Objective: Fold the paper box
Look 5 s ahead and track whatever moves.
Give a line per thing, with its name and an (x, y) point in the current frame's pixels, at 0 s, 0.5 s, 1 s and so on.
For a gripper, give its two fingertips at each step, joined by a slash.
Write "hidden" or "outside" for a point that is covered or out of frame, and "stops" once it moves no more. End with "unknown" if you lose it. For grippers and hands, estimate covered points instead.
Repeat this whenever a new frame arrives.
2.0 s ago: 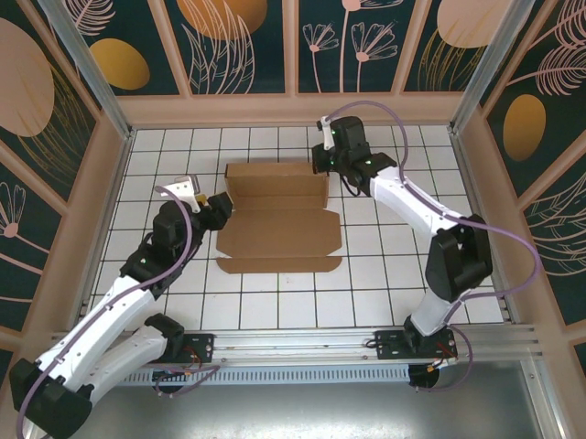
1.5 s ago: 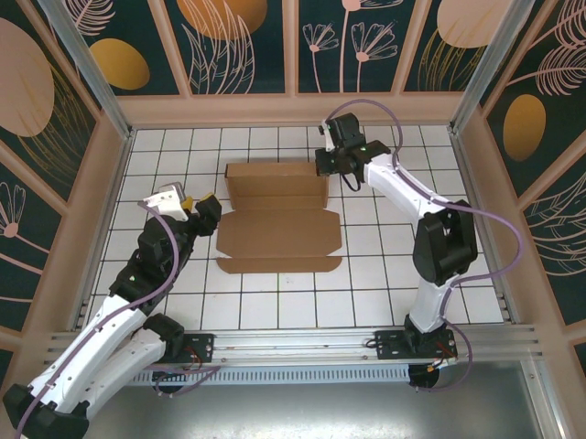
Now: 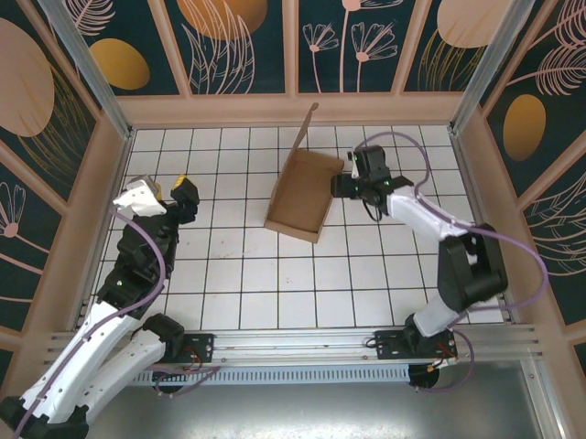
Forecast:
brown cardboard box: (303, 188) (302, 188) (280, 182) (276, 190) (279, 191) (283, 191) (287, 191) (286, 191) (284, 190) (280, 190) (274, 189)
robot's left gripper: (158, 184)/(182, 176) (163, 185)/(187, 178) (168, 187)/(192, 180) (165, 187)/(189, 180) (162, 189)/(186, 181) (168, 190)/(192, 184) (182, 183)/(206, 178) (163, 169)/(179, 155) (194, 159)/(203, 148) (205, 159)/(210, 150) (204, 165)/(209, 155)
robot's right gripper: (337, 185)/(356, 185) (323, 158)/(345, 154) (328, 180)/(335, 179) (319, 197)/(333, 194) (321, 186)/(321, 186) (332, 206)/(346, 205) (349, 181)/(368, 174) (340, 166)/(355, 150) (338, 163)/(341, 158) (328, 163)/(328, 163) (314, 163)/(314, 163)

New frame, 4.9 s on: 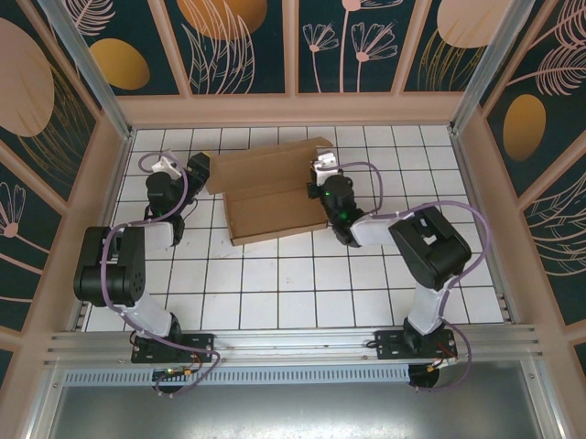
brown cardboard box: (273, 190) (279, 184) (275, 181) (268, 181) (265, 179) (265, 178) (268, 178) (276, 181) (279, 184) (279, 185) (284, 186)
robot's left gripper: (206, 164)/(210, 155) (199, 166)/(207, 155) (172, 162)/(194, 159) (193, 162)/(216, 171) (191, 135)/(212, 150) (203, 124)/(217, 140) (225, 146)/(227, 149) (228, 165)/(229, 166) (224, 165)/(227, 166) (227, 165)/(239, 166) (220, 163)/(237, 161)
robot's right gripper: (317, 164)/(317, 164) (316, 161)/(316, 161) (331, 164)/(331, 164) (323, 170)/(323, 170) (320, 173)/(320, 173) (319, 175)/(319, 175) (322, 170)/(323, 170) (328, 165)/(328, 165) stops

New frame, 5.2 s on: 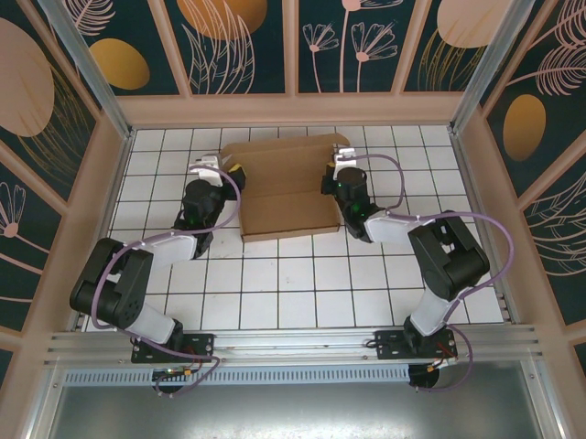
brown cardboard box: (287, 187) (286, 187) (283, 187) (280, 187) (280, 200) (280, 211) (280, 217) (275, 219) (274, 219) (272, 216) (270, 213)
robot's left gripper: (221, 165)/(238, 165) (227, 171)/(232, 172) (234, 170)/(235, 170) (234, 173)/(235, 173) (234, 188)/(235, 188) (233, 198)/(233, 198) (231, 201)/(231, 201) (226, 203)/(226, 203) (226, 203)/(226, 203) (227, 202)/(227, 202) (222, 201)/(222, 201)
robot's right gripper: (332, 164)/(333, 164) (334, 166)/(334, 166) (329, 168)/(329, 168) (326, 167)/(327, 167) (331, 183)/(331, 183) (333, 193)/(333, 193) (332, 200)/(332, 200) (321, 207)/(333, 206) (342, 217)/(351, 215) (329, 197)/(329, 197) (315, 194)/(315, 194)

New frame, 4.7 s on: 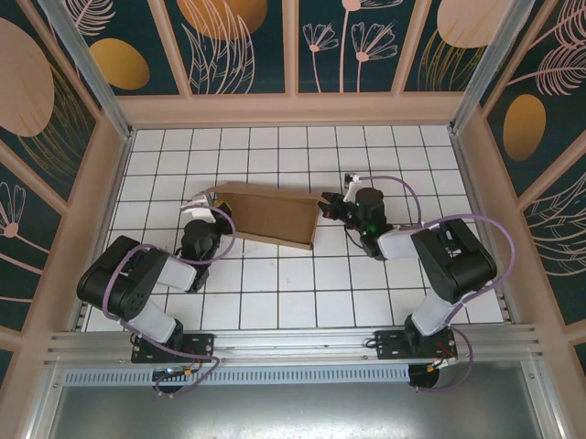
robot's left gripper: (224, 202)/(224, 202) (221, 201)/(222, 201) (227, 200)/(227, 200) (225, 199)/(225, 199) (226, 201)/(226, 201) (228, 201)/(228, 201) (224, 207)/(232, 204) (190, 213)/(195, 208) (212, 187)/(218, 185) (245, 206)/(246, 206) (246, 211)/(247, 211)
robot's right gripper: (319, 195)/(319, 195) (318, 198)/(318, 198) (328, 209)/(328, 209) (314, 207)/(314, 207) (339, 196)/(340, 196) (296, 175)/(297, 175) (297, 192)/(299, 192) (298, 195)/(301, 195) (299, 222)/(301, 221) (298, 224)/(300, 223) (306, 214)/(311, 213)

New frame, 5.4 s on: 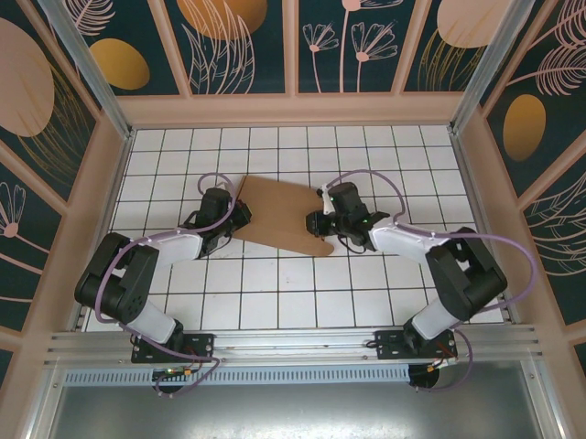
robot's left gripper: (246, 211)/(246, 211) (247, 215)/(247, 215) (238, 189)/(243, 186) (229, 201)/(239, 198) (234, 202)/(239, 201) (235, 197)/(236, 197) (235, 196)/(235, 196) (233, 196)/(234, 196) (221, 202)/(228, 199) (215, 191)/(230, 191) (217, 200)/(229, 198)
robot's right gripper: (307, 222)/(312, 222) (310, 222)/(315, 222) (321, 210)/(329, 210) (336, 196)/(351, 199) (329, 197)/(344, 202) (325, 205)/(339, 213) (318, 209)/(332, 219) (306, 217)/(318, 225) (305, 212)/(311, 219) (309, 212)/(316, 218) (310, 214)/(318, 220)

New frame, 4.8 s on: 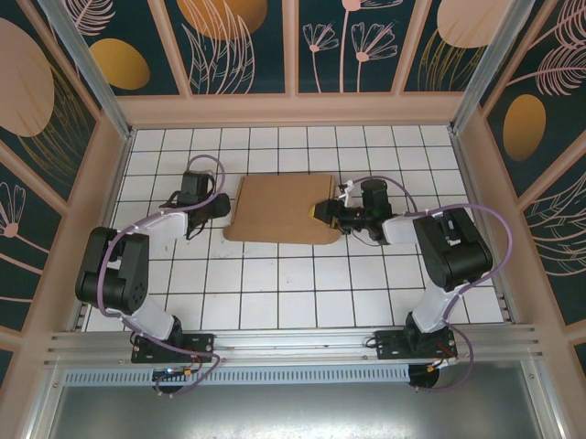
brown cardboard box: (284, 209) (285, 209) (286, 206) (282, 203) (280, 205) (280, 207) (281, 208) (283, 208) (284, 203) (285, 196) (283, 194)
robot's left gripper: (212, 204)/(225, 202) (224, 200)/(234, 198) (229, 198)/(235, 197) (229, 197)/(235, 196) (228, 197)/(234, 196) (231, 198)/(236, 197) (226, 186)/(239, 186) (260, 206)/(271, 220) (264, 209)/(274, 225) (264, 205)/(274, 219) (259, 194)/(272, 207)
robot's right gripper: (310, 214)/(318, 220) (310, 213)/(318, 220) (313, 209)/(324, 218) (320, 194)/(330, 203) (317, 198)/(324, 206) (314, 200)/(322, 208) (317, 201)/(323, 208) (317, 203)/(324, 210) (318, 202)/(324, 209) (318, 202)/(323, 210) (321, 203)/(320, 214)

